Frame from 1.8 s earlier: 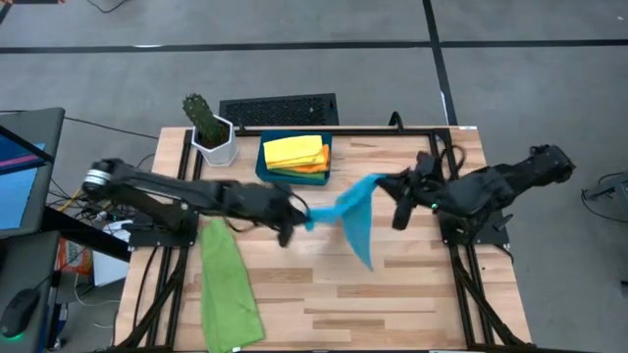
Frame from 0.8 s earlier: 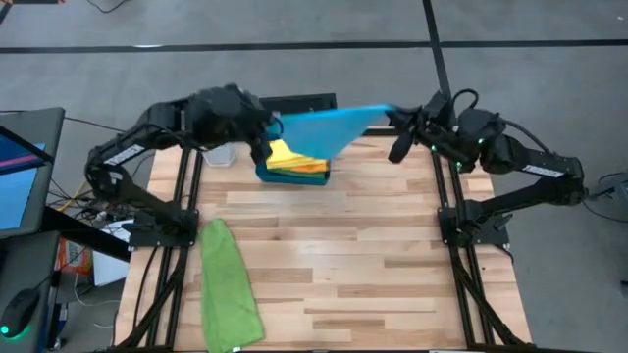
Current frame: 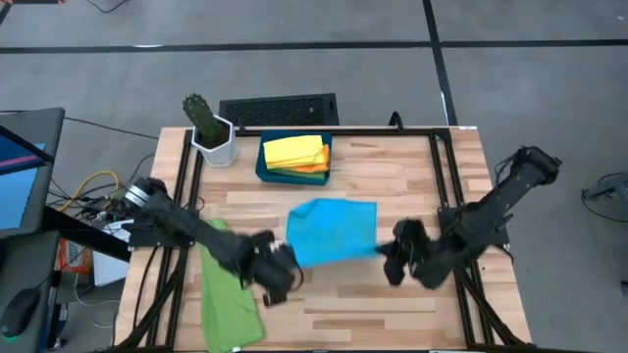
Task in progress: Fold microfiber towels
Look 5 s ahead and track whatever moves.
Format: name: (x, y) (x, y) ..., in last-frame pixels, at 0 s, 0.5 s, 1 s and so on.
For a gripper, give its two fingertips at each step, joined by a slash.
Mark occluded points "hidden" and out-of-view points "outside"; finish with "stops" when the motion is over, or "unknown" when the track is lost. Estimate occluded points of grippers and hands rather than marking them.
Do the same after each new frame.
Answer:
blue microfiber towel: (332, 231) (332, 245) (333, 259) (332, 246) (328, 191) (330, 218) (334, 256) (335, 267) stops
robot's left gripper: (280, 272)/(280, 272) (278, 296)/(278, 296) (278, 306)/(278, 306) (287, 197)/(287, 197) (278, 151)/(278, 151) (275, 240)/(275, 240) (277, 298)/(277, 298) (292, 266)/(292, 266) (294, 256)/(294, 256) (298, 249)/(298, 249) (302, 240)/(302, 240)
robot's right gripper: (375, 249)/(375, 249) (376, 285)/(376, 285) (381, 273)/(381, 273) (390, 179)/(390, 178) (405, 144)/(406, 144) (380, 244)/(381, 244) (377, 304)/(377, 304) (388, 275)/(388, 275) (382, 271)/(382, 271) stops

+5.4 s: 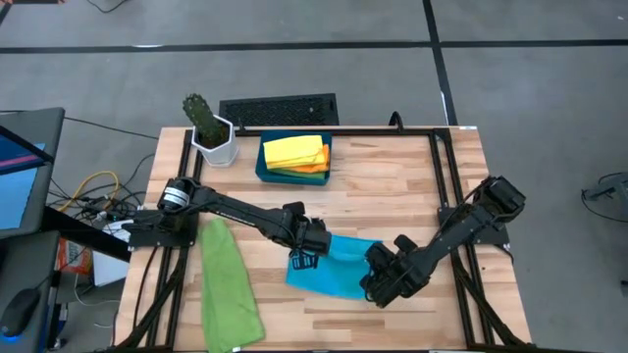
robot's left gripper: (303, 236)/(303, 236) (293, 256)/(293, 256) (298, 254)/(298, 254) (292, 257)/(292, 257) (291, 262)/(291, 262) (296, 257)/(296, 257) (294, 253)/(294, 255) (294, 248)/(294, 249) (292, 238)/(297, 249) (299, 237)/(304, 247) (308, 280)/(310, 290)
robot's right gripper: (376, 260)/(376, 259) (378, 258)/(378, 258) (379, 262)/(380, 262) (382, 269)/(383, 268) (385, 275)/(385, 274) (383, 269)/(384, 268) (380, 261)/(381, 259) (376, 256)/(379, 253) (373, 252)/(382, 245) (372, 245)/(382, 235) (371, 297)/(375, 284)

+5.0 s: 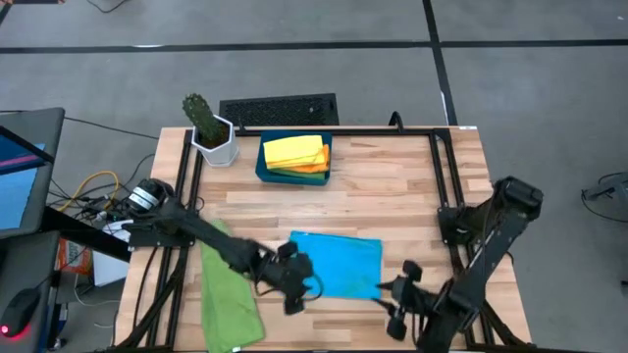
blue microfiber towel: (334, 265) (333, 266) (332, 268) (329, 272) (328, 273) (326, 273) stops
robot's left gripper: (308, 280)/(310, 290) (292, 281)/(294, 290) (287, 294)/(289, 301) (288, 284)/(290, 291) (294, 292)/(296, 299) (286, 290)/(288, 297) (288, 275)/(290, 283) (321, 288)/(322, 296) (320, 289)/(321, 296) (322, 287)/(323, 294) (334, 309)/(335, 312)
robot's right gripper: (371, 297)/(375, 284) (363, 304)/(368, 295) (363, 309)/(366, 302) (358, 297)/(362, 291) (360, 302)/(364, 296) (362, 303)/(366, 296) (365, 296)/(367, 288) (363, 322)/(363, 309) (364, 314)/(364, 301) (365, 308)/(365, 298) (360, 306)/(361, 302)

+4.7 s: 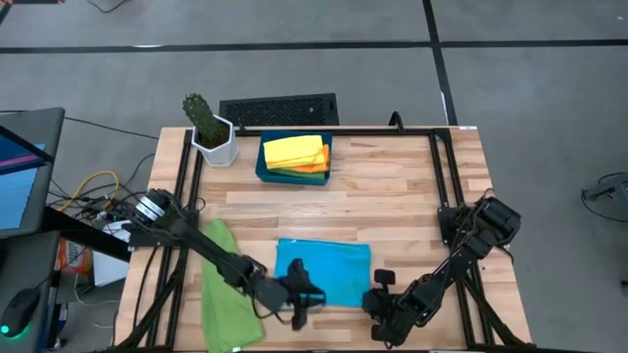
blue microfiber towel: (323, 272) (321, 272) (320, 273) (320, 277) (320, 279) (322, 284) (323, 286) (323, 286) (323, 283) (325, 273) (323, 267)
robot's left gripper: (324, 292)/(325, 299) (336, 311)/(336, 312) (334, 301)/(334, 301) (328, 313)/(328, 313) (336, 304)/(336, 304) (338, 309)/(338, 309) (331, 317)/(331, 317) (327, 315)/(327, 315) (334, 300)/(334, 300) (326, 274)/(326, 274) (325, 261)/(325, 261)
robot's right gripper: (363, 306)/(364, 300) (359, 306)/(360, 302) (359, 309)/(359, 304) (360, 310)/(360, 305) (360, 313)/(360, 308) (358, 328)/(358, 323) (355, 325)/(355, 320) (356, 326)/(356, 323) (354, 289)/(354, 288) (355, 264)/(355, 263) (356, 248)/(356, 247)

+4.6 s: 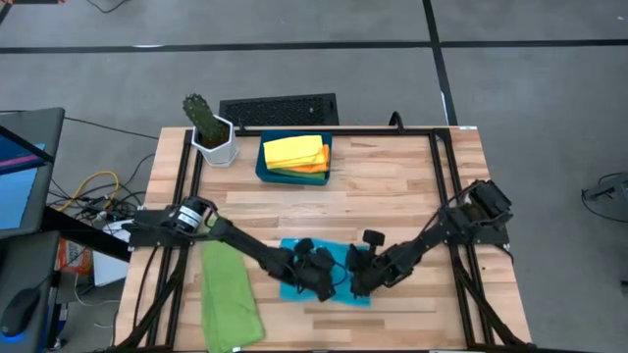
blue microfiber towel: (325, 272) (323, 266) (321, 261) (321, 261) (321, 261) (321, 261) (322, 261) (321, 262) (319, 262) (315, 263) (313, 263)
robot's left gripper: (328, 267)/(328, 267) (323, 263)/(323, 263) (348, 290)/(348, 290) (344, 291)/(344, 291) (341, 287)/(341, 287) (339, 287)/(339, 287) (341, 287)/(341, 287) (333, 289)/(333, 289) (330, 289)/(330, 289) (328, 294)/(328, 294) (308, 292)/(308, 292)
robot's right gripper: (353, 259)/(353, 259) (357, 251)/(358, 250) (366, 287)/(366, 286) (366, 292)/(366, 291) (366, 296)/(367, 290) (363, 295)/(363, 285) (365, 292)/(365, 287) (364, 291)/(364, 289) (354, 295)/(354, 294) (339, 288)/(339, 286) (337, 290)/(337, 288)

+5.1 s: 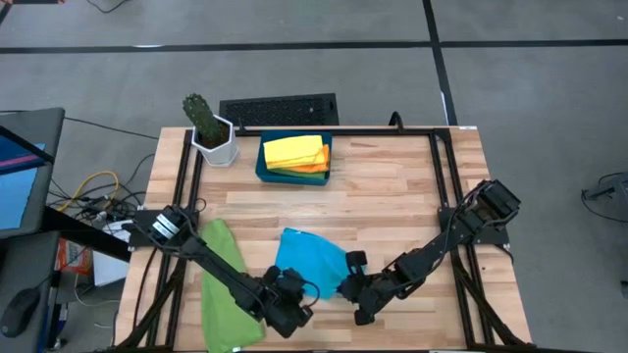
robot's left gripper: (305, 291)/(305, 291) (303, 282)/(303, 282) (304, 281)/(304, 281) (307, 289)/(307, 289) (322, 284)/(322, 284) (328, 288)/(328, 288) (324, 288)/(324, 288) (321, 287)/(321, 287) (319, 288)/(319, 288) stops
robot's right gripper: (337, 291)/(337, 289) (330, 287)/(330, 286) (324, 285)/(324, 284) (324, 285)/(323, 283) (324, 287)/(322, 278) (326, 282)/(324, 270) (346, 275)/(343, 263) (361, 282)/(357, 271) (359, 278)/(357, 269) (360, 270)/(359, 269) (350, 267)/(350, 266)

